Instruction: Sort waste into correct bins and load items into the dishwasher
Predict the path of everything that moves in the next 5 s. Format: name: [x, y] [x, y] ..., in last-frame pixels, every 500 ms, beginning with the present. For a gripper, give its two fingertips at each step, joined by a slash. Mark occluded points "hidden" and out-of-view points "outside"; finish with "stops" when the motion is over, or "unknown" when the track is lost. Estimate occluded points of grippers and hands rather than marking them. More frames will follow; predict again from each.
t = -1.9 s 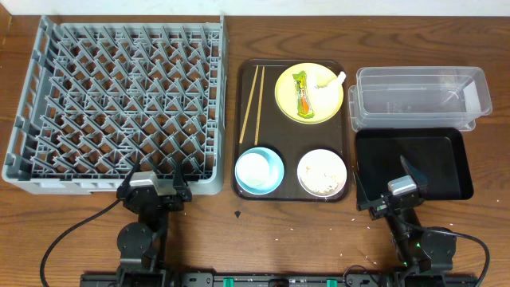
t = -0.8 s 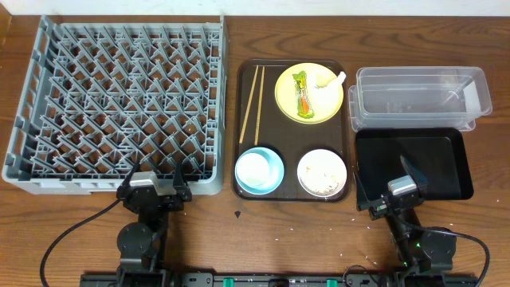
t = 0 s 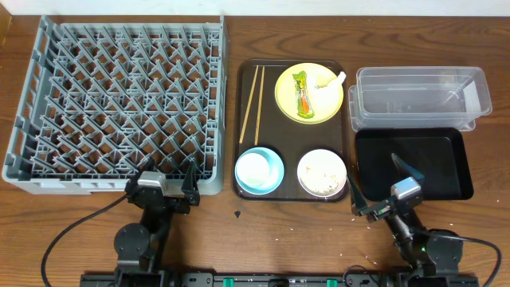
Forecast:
crumpled white napkin: [331, 84] [331, 84] [331, 84] hidden hidden hidden hidden [378, 100] hidden [379, 102] [379, 102]
green and orange snack wrapper: [303, 95] [303, 95] [303, 95] [303, 95] [303, 95] [303, 95] [303, 95] [304, 95] [304, 95] [301, 96] [352, 95]
robot's left gripper: [152, 160]/[191, 163] [148, 136]/[190, 139] [153, 122]/[194, 125] stops
robot's right gripper: [350, 174]/[391, 155] [355, 137]/[395, 125] [339, 93]/[374, 92] [309, 68]/[347, 64] [316, 91]/[340, 89] [325, 93]/[325, 93] [377, 70]/[377, 70] [371, 85]/[387, 88] [296, 81]/[311, 77] [301, 100]/[303, 99] [340, 85]/[340, 85]

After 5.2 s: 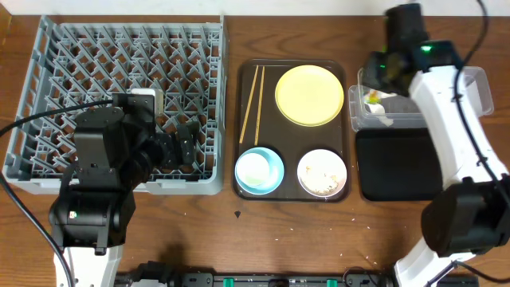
green and orange snack wrapper: [373, 94] [382, 102] [393, 102] [403, 101] [405, 101] hidden [405, 101] stops
pinkish-white bowl: [322, 173] [322, 173] [322, 173] [322, 173] [328, 176] [344, 167] [378, 155] [402, 146] [404, 146] [399, 150] [381, 147]
rice and food scraps: [322, 175] [322, 175] [322, 175] [322, 175] [328, 177] [347, 170] [384, 163] [404, 169] [404, 174] stops
robot's right gripper: [380, 82]/[380, 82] [380, 82]/[394, 88] [314, 127]/[328, 126] [292, 174]/[306, 170] [306, 181]/[306, 181] [316, 160]/[316, 160] [379, 144]/[379, 144] [407, 139]/[407, 139] [409, 138]/[409, 138] [405, 142]/[405, 142] [391, 146]/[391, 146]

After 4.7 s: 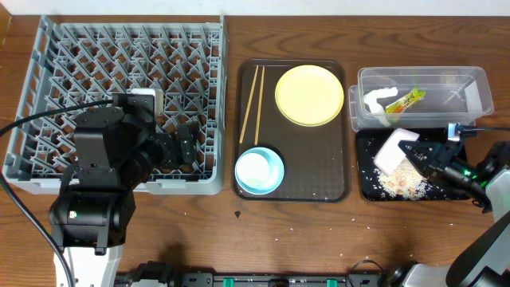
pinkish-white bowl: [396, 151] [372, 144] [342, 150] [326, 160] stops
white cup: [253, 169] [253, 169] [253, 169] [253, 169] [253, 169] [255, 168] [267, 145] [272, 129] [262, 136] [260, 132] [246, 126]
robot's left gripper: [155, 122]/[196, 125] [155, 122]/[196, 125] [155, 122]/[196, 125] [155, 122]/[196, 125] [170, 144]/[206, 141] [159, 156]/[196, 146] [176, 136]/[209, 129] [227, 126]/[240, 130] [242, 138]/[244, 147] [244, 141]/[245, 148] [240, 134]/[246, 139]
robot's right gripper: [400, 143]/[400, 143] [375, 146]/[375, 146] [312, 158]/[312, 158] [298, 166]/[321, 161] [287, 138]/[306, 135] [263, 163]/[274, 160] [286, 141]/[286, 141] [279, 120]/[279, 120] [273, 117]/[273, 117] [264, 121]/[264, 120] [266, 123]/[272, 106]

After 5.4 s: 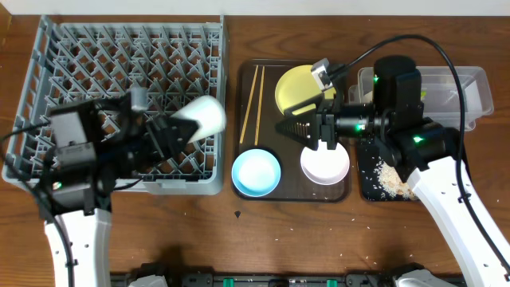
white cup: [199, 119] [100, 150] [96, 156] [108, 161] hidden hidden [111, 162] [111, 162] [111, 162] [111, 162] hidden
wooden chopstick: [249, 104] [249, 104] [249, 104] [249, 104] [249, 104] [249, 104] [249, 104] [247, 106] [246, 107] [245, 108] [233, 114]
robot's left gripper: [179, 135]/[195, 126] [90, 172]/[109, 150] [79, 169]/[97, 148] [85, 172]/[108, 144] [128, 135]/[159, 120] [221, 95]/[249, 104] [238, 89]/[259, 94] [242, 97]/[255, 100] [247, 97]/[252, 99] [246, 99]/[247, 100] [213, 84]/[215, 85]
robot's right gripper: [277, 126]/[286, 115] [295, 130]/[315, 125] [293, 132]/[313, 126] [289, 135]/[309, 128] [297, 129]/[321, 124] [311, 123]/[338, 125] [312, 122]/[339, 125] [309, 124]/[337, 127] [305, 127]/[333, 129] stops

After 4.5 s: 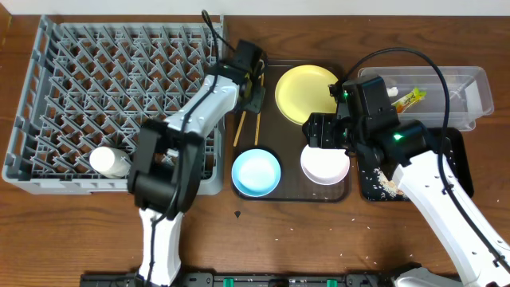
wooden chopstick: [245, 108] [233, 114] [221, 119] [211, 123] [213, 123] [214, 124] [214, 124] [214, 124] [214, 124] [214, 124] hidden
wooden chopstick: [260, 105] [260, 105] [260, 105] [260, 105] [260, 105] [253, 103] [234, 98] [217, 96] [209, 106] [214, 109] hidden
robot's left gripper: [246, 99]/[247, 100] [213, 84]/[215, 85] [207, 100]/[208, 101] [201, 98]/[213, 99] [243, 93]/[252, 95] [255, 108]/[264, 111] [256, 108]/[257, 108] [208, 91]/[209, 91] [205, 105]/[209, 106] [204, 98]/[211, 99] [248, 105]/[268, 110]
robot's right gripper: [305, 128]/[333, 129] [305, 128]/[333, 130] [305, 128]/[333, 130] [306, 130]/[334, 132] [306, 130]/[334, 132] [306, 130]/[334, 132] [306, 130]/[334, 132] [306, 130]/[334, 132] [306, 130]/[334, 132] [306, 130]/[334, 132] [311, 134]/[341, 138]

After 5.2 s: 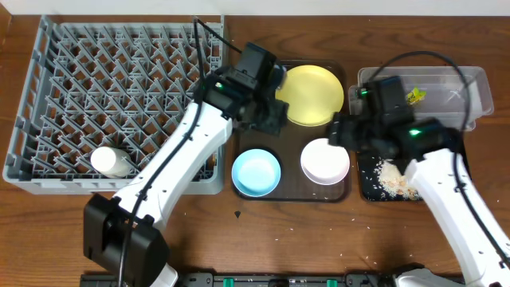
pinkish-white bowl: [325, 162] [325, 162] [326, 162] [328, 161] [268, 124] [178, 92] [158, 91] [180, 98] [188, 98] [178, 99] [173, 95]
robot's left gripper: [261, 114]/[284, 121] [285, 150]/[303, 155] [301, 165]/[308, 168] [306, 160]/[307, 161] [256, 119]/[258, 119] [132, 85]/[133, 85] [144, 91]/[145, 91] [167, 89]/[168, 89] [173, 90]/[173, 91] [160, 91]/[161, 91] [152, 91]/[153, 91]
robot's right gripper: [330, 129]/[362, 137] [386, 125]/[420, 146] [387, 128]/[422, 150] [387, 130]/[422, 153] stops

